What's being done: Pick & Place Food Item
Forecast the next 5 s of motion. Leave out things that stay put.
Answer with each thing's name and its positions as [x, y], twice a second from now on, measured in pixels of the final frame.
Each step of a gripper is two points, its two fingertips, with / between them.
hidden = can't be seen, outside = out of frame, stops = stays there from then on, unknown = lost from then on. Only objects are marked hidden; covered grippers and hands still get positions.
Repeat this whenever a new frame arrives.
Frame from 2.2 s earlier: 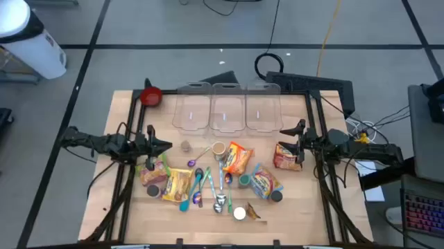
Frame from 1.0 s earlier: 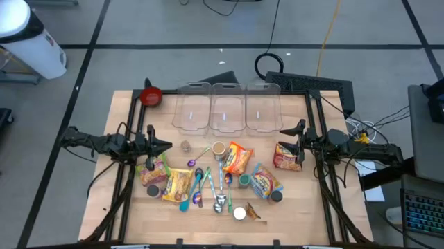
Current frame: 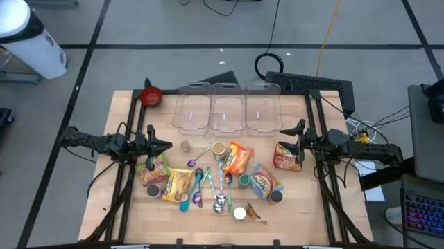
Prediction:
robot's left gripper: [173, 145]/[173, 147] [173, 145]/[173, 147] [173, 145]/[173, 147] [173, 145]/[173, 147] [173, 145]/[173, 147] [171, 143]/[171, 145] [168, 139]/[168, 141] [170, 168]/[161, 179] [153, 188]/[149, 197] [149, 186]/[149, 196] [152, 181]/[153, 192]

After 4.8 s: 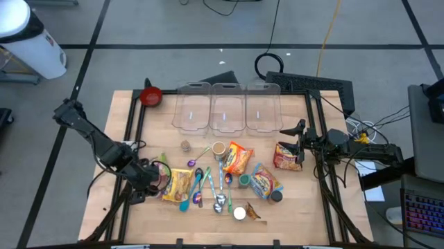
purple spice jar with dark lid: [155, 192] hidden hidden hidden hidden hidden [179, 139] [189, 96] [198, 90] [204, 92] [205, 94]
robot's left gripper: [150, 186]/[149, 196] [151, 182]/[152, 196] [153, 180]/[153, 196] [153, 183]/[153, 199] [153, 186]/[154, 196] [158, 178]/[159, 188] [170, 131]/[175, 140] [182, 91]/[188, 96] [191, 85]/[197, 89] [197, 89]/[204, 94] [199, 92]/[205, 97]

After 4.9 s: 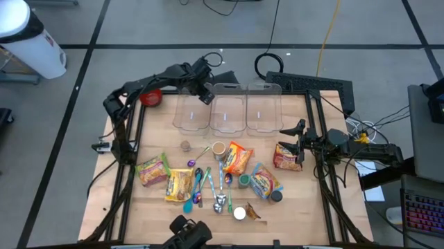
robot's left gripper: [200, 92]/[206, 97] [198, 94]/[204, 99] [196, 91]/[206, 100] [191, 101]/[200, 112] [174, 130]/[185, 140] [176, 137]/[186, 146] [181, 141]/[191, 149] [182, 142]/[191, 151] [183, 143]/[190, 151] [184, 145]/[189, 151] [189, 147]/[192, 153]

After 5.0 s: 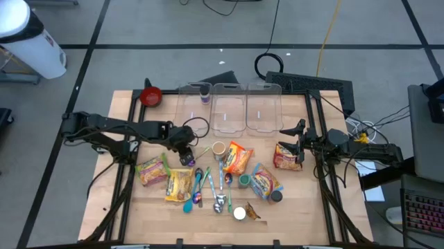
spice jar with tan lid: [219, 150] [219, 150] [219, 150] [219, 150] [219, 150] [219, 150] [219, 150] [219, 150] [219, 150] [219, 150] [214, 140]
robot's left gripper: [189, 147]/[192, 153] [195, 123]/[197, 130] [192, 97]/[195, 101] [188, 95]/[190, 97] [199, 107]/[203, 114] [219, 122]/[221, 138] [224, 135]/[223, 152] [218, 139]/[217, 156] [219, 140]/[219, 156] [221, 142]/[221, 157] [222, 143]/[222, 155]

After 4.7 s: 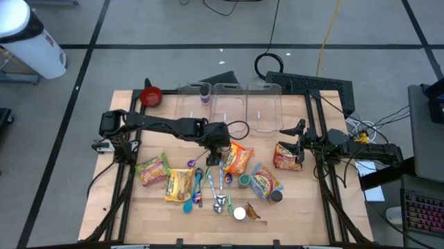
spice jar with tan lid: [219, 150] [211, 133] [202, 115] [193, 98] [186, 89] [188, 93] stops
robot's left gripper: [223, 143]/[222, 155] [220, 143]/[221, 154] [214, 127]/[215, 140] [191, 85]/[197, 96] [183, 80]/[190, 86] [187, 85]/[194, 91] [187, 83]/[195, 91] [188, 80]/[196, 86] [193, 93]/[197, 105] [176, 115]/[178, 127] [170, 112]/[172, 123]

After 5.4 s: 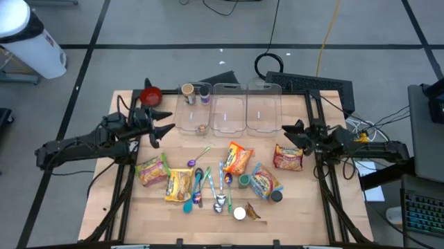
orange spice jar with dark lid: [275, 197] [275, 197] [275, 197] [275, 197] [274, 198] [272, 199] [271, 199] [271, 199] [268, 194] [258, 165] [250, 149]
robot's left gripper: [174, 114]/[176, 124] [175, 113]/[177, 123] [175, 114]/[178, 124] [176, 116]/[178, 126] [176, 116]/[178, 126] [176, 116]/[178, 127] [176, 116]/[178, 127] [176, 116]/[178, 127] [177, 117]/[179, 127] [200, 125]/[200, 138] [232, 139]/[231, 154]
robot's right gripper: [282, 136]/[280, 130] [291, 193]/[283, 180] [264, 189]/[263, 173] [285, 188]/[289, 176] [283, 201]/[285, 190] [276, 204]/[275, 194] [273, 206]/[272, 194] [271, 206]/[269, 197] [269, 198]/[267, 190] [257, 167]/[257, 159] [250, 152]/[251, 144]

